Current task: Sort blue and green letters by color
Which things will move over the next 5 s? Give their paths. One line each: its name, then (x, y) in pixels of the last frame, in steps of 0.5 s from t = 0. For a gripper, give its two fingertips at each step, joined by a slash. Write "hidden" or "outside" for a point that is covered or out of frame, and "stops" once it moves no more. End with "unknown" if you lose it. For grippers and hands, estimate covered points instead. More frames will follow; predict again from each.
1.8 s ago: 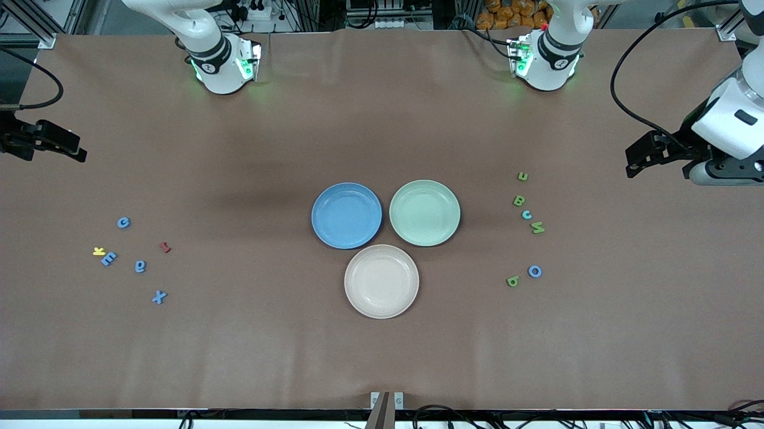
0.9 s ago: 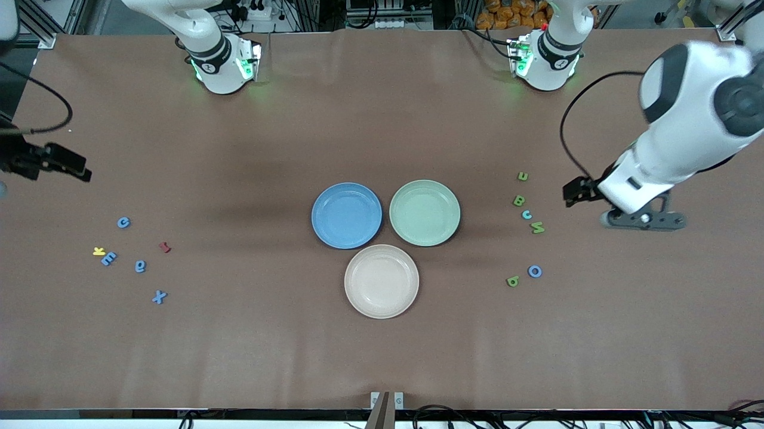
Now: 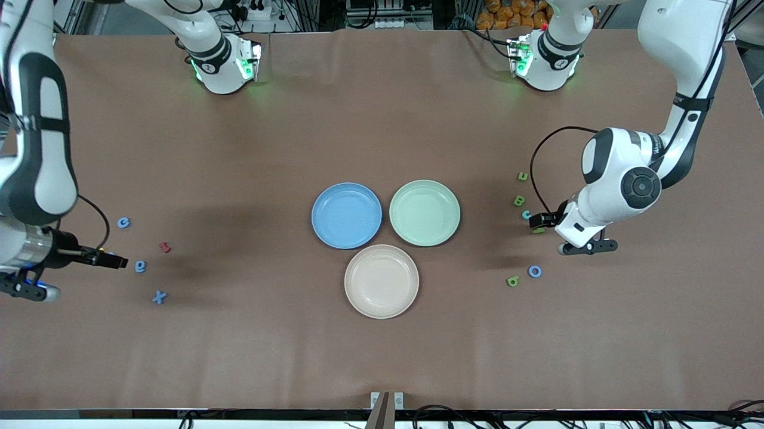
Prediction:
blue letter X: (159, 297) (159, 297) (159, 297) (159, 297) (159, 297) (156, 297) (158, 293) (211, 272) (280, 244) (327, 219) (343, 209)
green letter N: (537, 226) hidden hidden hidden hidden hidden hidden hidden (420, 222) stops
robot's left gripper: (535, 226)/(566, 224) (529, 229)/(558, 226) (527, 230)/(554, 228) (528, 229)/(549, 228) (530, 231)/(541, 230) (503, 225)/(515, 224) (442, 208)/(454, 206) (418, 215)/(440, 212) (445, 244)/(478, 243) (479, 266)/(511, 277) (488, 268)/(518, 281)
robot's right gripper: (93, 255)/(125, 263) (116, 278)/(145, 292) (133, 290)/(159, 305) (137, 290)/(161, 306) (146, 289)/(169, 304) (150, 291)/(159, 296) (153, 289)/(162, 293) (190, 270)/(200, 272) (279, 242)/(290, 242) (329, 209)/(339, 207) (330, 205)/(352, 204)

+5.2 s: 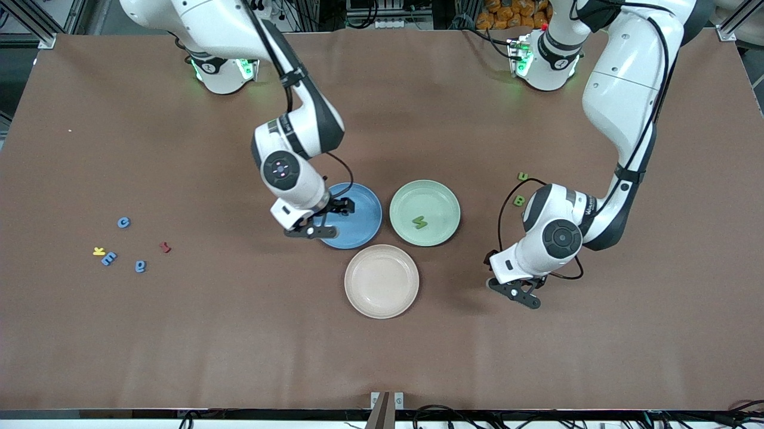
blue lowercase letter g: (140, 266) (140, 266) (140, 266) (140, 266) hidden hidden (140, 266) (140, 267) (140, 268) (142, 265) (181, 253)
robot's left gripper: (492, 269)/(520, 282) (494, 271)/(519, 282) (500, 275)/(521, 284) (504, 279)/(514, 283) (482, 272)/(493, 275) (438, 241)/(449, 242) (414, 221)/(424, 220) (410, 221)/(440, 217) (469, 216)/(503, 214) (502, 210)/(534, 210) (499, 201)/(530, 204)
robot's right gripper: (317, 211)/(346, 211) (237, 244)/(269, 250) (145, 258)/(177, 258) (95, 264)/(130, 265) (98, 276)/(132, 277) (109, 270)/(141, 273) (117, 262)/(148, 265) (123, 261)/(153, 265) (134, 265)/(148, 267) (140, 264)/(149, 265) (172, 252)/(181, 253)

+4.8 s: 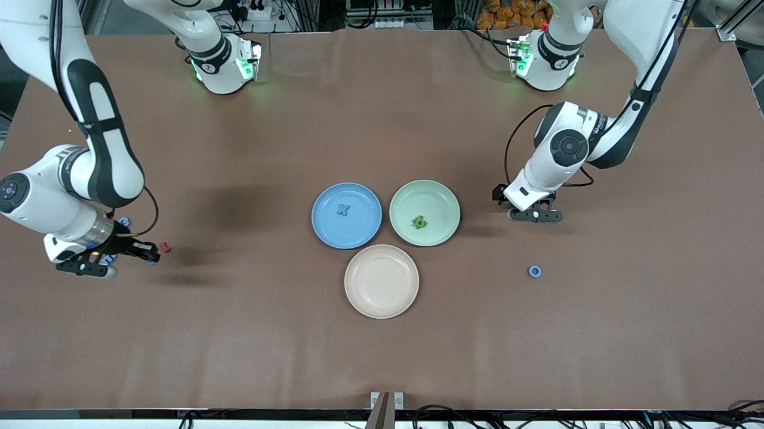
blue lowercase letter g: (152, 259) (238, 243) (274, 240) (310, 238) (339, 236) stops
robot's left gripper: (500, 203)/(531, 205) (506, 202)/(534, 205) (509, 203)/(535, 207) (509, 204)/(530, 207) (511, 205)/(526, 207) (512, 205)/(525, 207) (514, 205)/(523, 207) (506, 212)/(515, 214) (476, 220)/(485, 222) (430, 224)/(440, 226) (447, 220)/(480, 223)
robot's right gripper: (150, 257)/(158, 258) (236, 239)/(245, 241) (308, 212)/(317, 214) (323, 213)/(337, 218) (288, 224)/(316, 237) (201, 244)/(231, 250) (118, 244)/(151, 241) (89, 238)/(124, 233) (87, 225)/(120, 218) (98, 222)/(131, 216) (107, 223)/(136, 218)

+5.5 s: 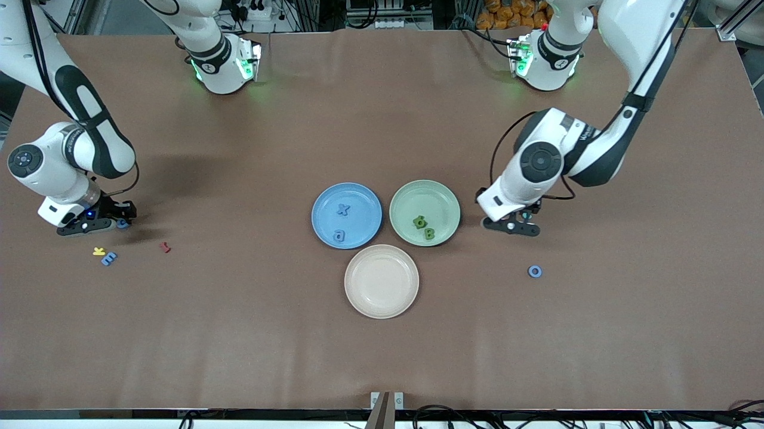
blue letter G: (123, 222) (145, 231) (201, 240) (273, 230) (329, 215) (353, 212) stops
robot's left gripper: (486, 205)/(520, 211) (510, 195)/(541, 203) (503, 182)/(532, 191) (507, 177)/(535, 185) (509, 175)/(535, 183) (513, 173)/(536, 179) (521, 174)/(535, 178) (520, 177)/(535, 181) (517, 179)/(531, 182) (520, 180)/(528, 182) (512, 191)/(520, 193)
robot's right gripper: (117, 223)/(129, 221) (141, 230)/(151, 229) (195, 239)/(206, 239) (268, 229)/(279, 230) (323, 214)/(334, 216) (330, 209)/(355, 215) (274, 236)/(305, 236) (203, 261)/(234, 251) (116, 264)/(149, 246) (81, 262)/(111, 240) (92, 268)/(119, 246)

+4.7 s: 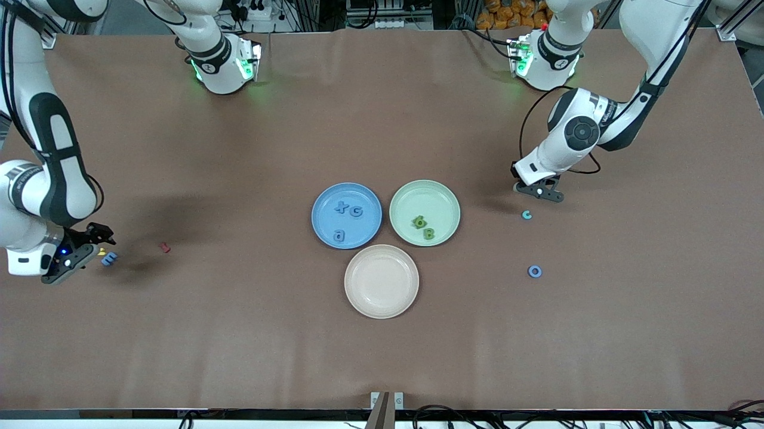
robot's left gripper: (520, 181)/(528, 183) (493, 200)/(502, 201) (436, 221)/(445, 222) (411, 219)/(432, 220) (433, 224)/(470, 226) (517, 212)/(563, 215) (606, 199)/(658, 199) (656, 193)/(708, 191) (649, 183)/(700, 182) (651, 164)/(703, 162) (646, 152)/(697, 150)
robot's right gripper: (83, 264)/(111, 242) (97, 270)/(123, 248) (92, 271)/(118, 248) (93, 270)/(118, 249) (97, 269)/(118, 253) (102, 268)/(120, 256) (103, 268)/(121, 256) (100, 267)/(119, 255) (100, 265)/(118, 253) (108, 263)/(125, 252) (110, 261)/(125, 251)

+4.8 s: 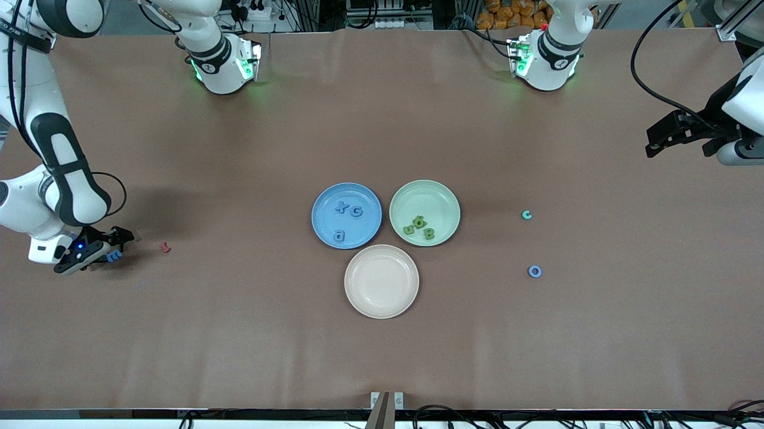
blue letter E: (113, 255) (115, 256) (118, 257) (122, 257) (141, 258) (192, 258) (276, 236) (305, 229) (330, 224) (344, 220) (345, 220)
robot's left gripper: (649, 154)/(701, 153) (638, 151)/(689, 150) (638, 151)/(688, 151) (636, 153)/(686, 152) (635, 154)/(685, 153) (638, 155)/(688, 154) (639, 155)/(689, 154) (638, 155)/(689, 155) (633, 157)/(683, 157) (629, 157)/(679, 158) (627, 159)/(676, 159)
robot's right gripper: (111, 261)/(127, 251) (109, 260)/(123, 251) (110, 260)/(124, 251) (115, 260)/(127, 253) (135, 260)/(147, 254) (187, 260)/(200, 255) (270, 238)/(284, 235) (323, 224)/(337, 220) (330, 228)/(354, 220) (283, 255)/(316, 249) (183, 267)/(216, 260)

